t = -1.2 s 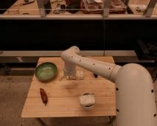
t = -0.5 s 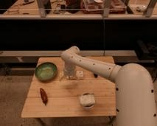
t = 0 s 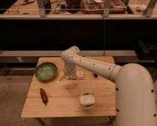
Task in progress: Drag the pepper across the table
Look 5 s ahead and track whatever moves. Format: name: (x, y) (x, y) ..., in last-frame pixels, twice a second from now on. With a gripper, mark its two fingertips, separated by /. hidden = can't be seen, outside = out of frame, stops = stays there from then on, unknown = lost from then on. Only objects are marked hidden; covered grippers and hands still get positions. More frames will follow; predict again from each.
red pepper: (44, 96) (44, 96) (44, 96) (44, 96) (44, 96) (44, 96) (44, 96) (43, 96) (43, 96) (44, 96) (47, 95)
robot's right gripper: (77, 80)/(61, 80) (77, 80)/(61, 80) (77, 80)/(61, 80) (71, 81)/(55, 84) (50, 92)/(34, 103) (49, 94)/(32, 105) (48, 89)/(32, 99) (47, 90)/(35, 97) (44, 91)/(37, 95) (45, 91)/(38, 96) (48, 90)/(41, 93)

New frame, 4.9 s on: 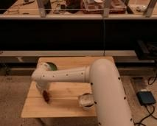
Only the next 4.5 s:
red pepper: (46, 95) (50, 92) (58, 91) (65, 90) (72, 88) (79, 86) (84, 88) (90, 89) (96, 91) (99, 94)
robot's right gripper: (47, 90)/(40, 94) (52, 88)/(45, 91) (59, 87)/(52, 89) (67, 86)/(60, 87) (74, 85)/(68, 86) (81, 83)/(74, 84) (87, 84)/(81, 84) (93, 86)/(86, 86) (99, 89)/(92, 88) (102, 91)/(95, 90)

